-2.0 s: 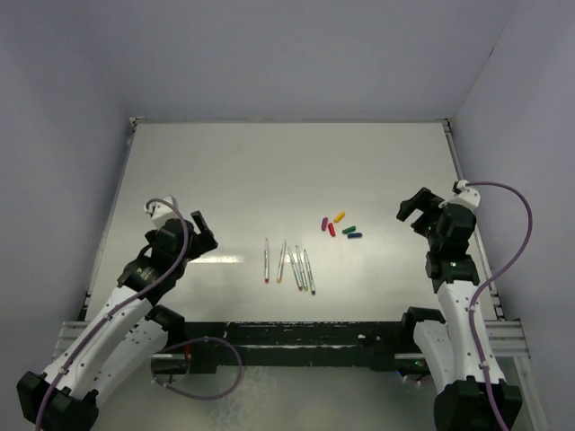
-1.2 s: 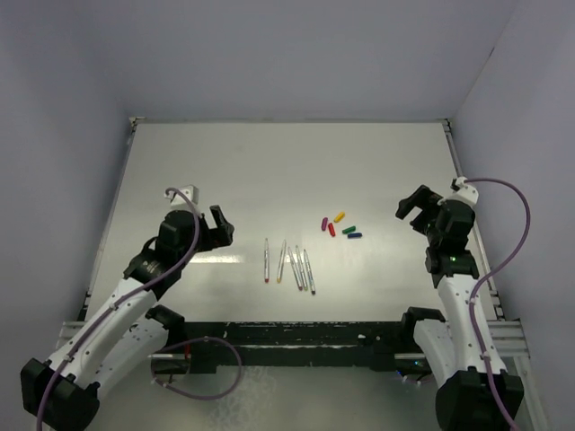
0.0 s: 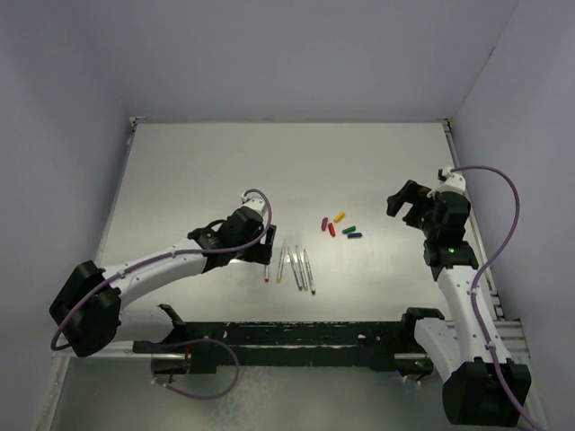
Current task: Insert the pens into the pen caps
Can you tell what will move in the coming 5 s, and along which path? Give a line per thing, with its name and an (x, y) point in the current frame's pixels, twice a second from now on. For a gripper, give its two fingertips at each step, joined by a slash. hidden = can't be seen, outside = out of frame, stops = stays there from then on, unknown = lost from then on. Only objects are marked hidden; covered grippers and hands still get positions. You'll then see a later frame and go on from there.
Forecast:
robot's left gripper: (246, 248)/(270, 254) (254, 252)/(270, 256) (256, 251)/(272, 255) (256, 254)/(269, 257) (256, 259)/(270, 263) (253, 262)/(264, 265) (256, 260)/(263, 262) (259, 258)/(265, 260) (256, 262)/(261, 264) stops

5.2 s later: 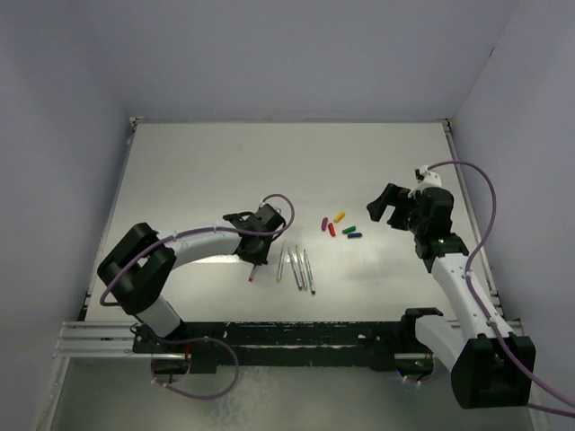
white pen with red end: (259, 260) (257, 256) (258, 250) (262, 247) (264, 247) stops
robot's left gripper: (258, 263)/(258, 263) (260, 255)/(260, 255) (258, 251)/(258, 251) (263, 247)/(263, 247) (265, 250)/(265, 250) stops
robot's right gripper: (369, 205)/(395, 211) (335, 225)/(360, 227) (329, 218)/(347, 216) (330, 220)/(333, 219) (327, 227)/(335, 226) (328, 228)/(336, 227) (329, 227)/(337, 226) (327, 227)/(334, 227) (326, 226)/(333, 225) (327, 229)/(334, 228) (329, 226)/(329, 226)

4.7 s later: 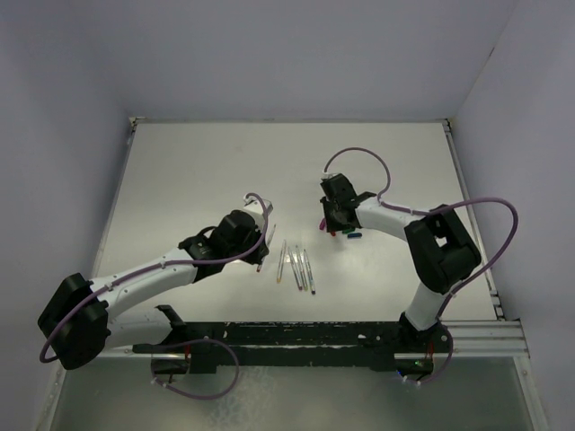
white pen with red end: (267, 248) (267, 247) (273, 239) (289, 217) (303, 199) (304, 198) (304, 196) (305, 193) (305, 191) (300, 188) (297, 189)
red pen cap: (332, 230) (330, 223) (329, 205) (322, 177) (316, 153) (313, 154) (312, 158) (310, 160) (308, 162) (302, 166) (296, 167)
robot's left gripper: (267, 251)/(267, 251) (267, 250)/(267, 250) (272, 243)/(272, 243) (295, 215)/(295, 215) (304, 202)/(304, 202) (305, 201)/(305, 201) (306, 199)/(306, 199) (306, 197)/(306, 197) (305, 195)/(305, 195) (301, 190)/(301, 190) (297, 191)/(297, 191)
robot's right gripper: (329, 228)/(333, 227) (329, 226)/(329, 226) (328, 189)/(328, 189) (319, 151)/(319, 151) (316, 150)/(316, 150) (312, 150)/(312, 150) (313, 154)/(313, 154) (311, 155)/(311, 155) (308, 159)/(308, 159) (301, 165)/(301, 165) (294, 168)/(294, 168)

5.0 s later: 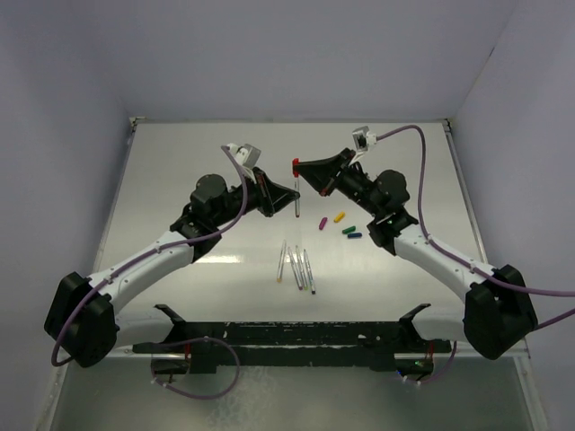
white pen with red end: (296, 189) (296, 190) (294, 190) (293, 190) (281, 186) (270, 190) (265, 201) stops
red pen cap: (296, 167) (295, 168) (294, 169) (293, 169) (278, 165) (270, 169) (266, 182) (265, 190) stops
robot's left gripper: (297, 191)/(297, 191) (296, 190)/(296, 190) (293, 189)/(293, 189) (293, 190)/(293, 190) (282, 187)/(282, 187) (271, 191)/(271, 191) (263, 209)/(263, 209) (263, 206)/(263, 206) (263, 205)/(264, 205) (260, 200)/(264, 200) (260, 207)/(266, 208)
robot's right gripper: (294, 168)/(294, 168) (293, 169)/(293, 169) (292, 170)/(292, 170) (291, 170)/(291, 170) (287, 188)/(300, 181) (308, 177)/(328, 172) (357, 171)/(357, 171) (356, 175)/(356, 175) (343, 183)/(349, 183) (343, 180)/(356, 182) (352, 182)/(363, 184)

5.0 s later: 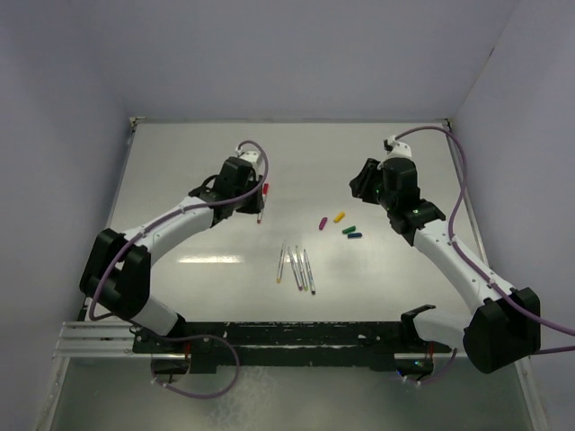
white pen with yellow end: (282, 261) (282, 261) (282, 261) (280, 261) (278, 261) (276, 260) (275, 259) (271, 253) (272, 236) (273, 230) (274, 227)
robot's left gripper: (258, 204)/(264, 205) (274, 234)/(283, 237) (279, 252)/(288, 256) (277, 256)/(285, 260) (276, 258)/(284, 261) (274, 262)/(280, 264) (276, 264)/(276, 264) (271, 257)/(271, 257) (272, 235)/(272, 235) stops
robot's right gripper: (352, 182)/(362, 184) (351, 182)/(367, 186) (350, 184)/(366, 187) (349, 184)/(364, 187) (348, 184)/(363, 188) (348, 184)/(363, 188) (349, 187)/(362, 190) (349, 200)/(356, 202) (339, 207)/(349, 209) (332, 211)/(348, 215) (332, 214)/(344, 218)

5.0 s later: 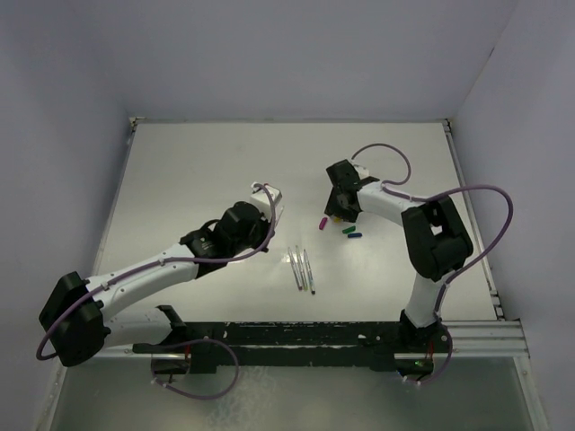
white pen with yellow end: (274, 227) (273, 227) (272, 226) (279, 214) (291, 198) (307, 183) (312, 179) (313, 179) (310, 178) (307, 176) (305, 178)
yellow pen cap: (340, 217) (338, 216) (338, 216) (331, 176) (325, 149) (321, 143) (321, 141) (319, 143) (316, 146) (309, 151) (306, 155)
robot's left gripper: (273, 231)/(273, 231) (272, 231)/(272, 231) (270, 230)/(270, 230) (274, 222)/(274, 222) (293, 200)/(293, 200) (311, 183)/(311, 183) (313, 182)/(313, 182) (312, 183)/(312, 183) (312, 183)/(312, 183) (307, 179)/(307, 179) (305, 181)/(305, 181)
robot's right gripper: (332, 214)/(344, 218) (335, 215)/(340, 216) (338, 216)/(338, 216) (330, 185)/(330, 185) (325, 142)/(325, 142) (320, 139)/(320, 139) (324, 138)/(324, 138) (321, 140)/(321, 140) (318, 145)/(318, 145) (309, 151)/(309, 151) (306, 157)/(306, 157)

